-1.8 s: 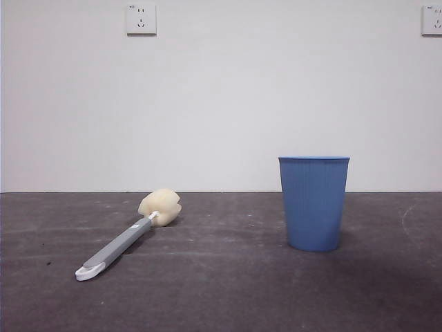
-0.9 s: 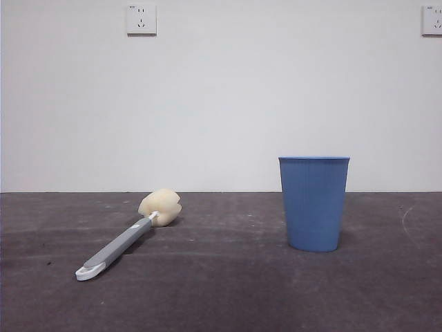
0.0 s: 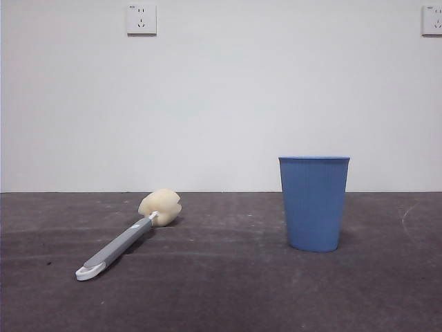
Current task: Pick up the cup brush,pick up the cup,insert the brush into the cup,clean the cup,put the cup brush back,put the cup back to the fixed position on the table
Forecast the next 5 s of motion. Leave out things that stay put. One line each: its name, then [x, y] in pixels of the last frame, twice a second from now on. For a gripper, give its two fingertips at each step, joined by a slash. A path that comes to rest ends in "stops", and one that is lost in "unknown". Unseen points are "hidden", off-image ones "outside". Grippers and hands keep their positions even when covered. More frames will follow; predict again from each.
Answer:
sponge cup brush with grey handle: [131, 233] [131, 233] [131, 233] [131, 233] [131, 233] [142, 234] [145, 164] [85, 48] [63, 14] stops
left gripper: outside outside [58, 142]/[125, 126] [79, 225]/[151, 234] [85, 255]/[149, 266] [101, 255]/[128, 264] [104, 181]/[121, 188] [30, 65]/[45, 70] [1, 32]/[12, 35] [0, 32]/[9, 35] [0, 33]/[7, 35]
right gripper: outside outside outside outside outside outside outside [397, 75]/[441, 114] [361, 148]/[416, 184] [319, 203]/[371, 221] [292, 213]/[339, 220]

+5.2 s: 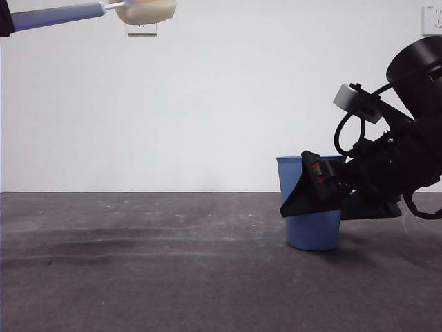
sponge cup brush with grey handle: [62, 15] [62, 15] [56, 25] [84, 68] [129, 99] [170, 128] [210, 146] [151, 141] [167, 134] [191, 141] [87, 100]
blue ribbed plastic cup: [312, 202] [312, 196] [327, 114] [387, 109] [390, 121] [359, 124] [315, 143] [306, 144] [307, 144] [308, 144] [304, 143]
left gripper: [0, 33]/[6, 36] [0, 33]/[5, 36] [0, 42]/[0, 47] [0, 78]/[0, 87] [29, 110]/[31, 118] [66, 141]/[68, 149] [132, 151]/[137, 159] [46, 140]/[48, 148] [67, 135]/[70, 144] [117, 143]/[122, 152] [13, 90]/[14, 99]
right gripper: [282, 213]/[327, 217] [287, 222]/[320, 223] [305, 146]/[342, 148] [397, 148]/[403, 131] [427, 161]/[409, 129] [397, 161]/[375, 126] [360, 174]/[335, 137] [350, 172]/[326, 136] [351, 172]/[327, 137] [353, 173]/[328, 137] [347, 175]/[323, 138]

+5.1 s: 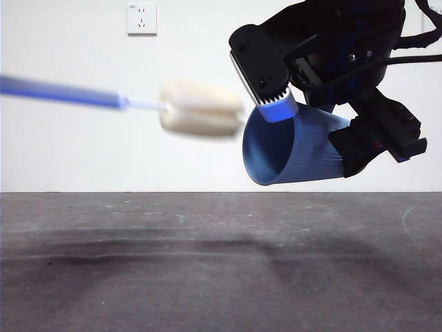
sponge cup brush with grey handle: [75, 95] [88, 24] [147, 148] [150, 215] [148, 230] stops
blue ribbed plastic cup: [304, 142] [298, 40] hidden hidden hidden hidden [279, 53] [286, 171] [296, 199] stops
left gripper: [0, 83]/[0, 92] [38, 32]/[52, 35] [111, 159]/[132, 166] [119, 230]/[139, 236] [116, 244]/[142, 248] [106, 207]/[174, 193] outside outside outside outside outside
right gripper: [346, 176]/[323, 138] [296, 87]/[330, 59] outside outside outside outside [253, 88]/[299, 89] [264, 202]/[303, 196] [274, 225]/[311, 223] [275, 227]/[313, 224] [296, 235]/[348, 233]

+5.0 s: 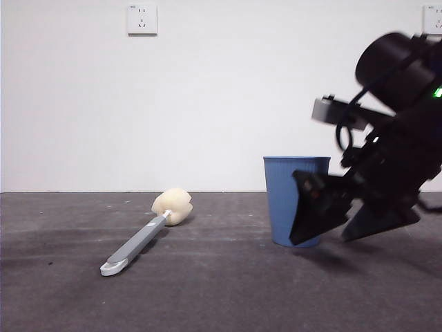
right gripper: [292, 241]/[344, 238] [378, 91]/[433, 127] outside outside outside outside outside outside outside outside outside

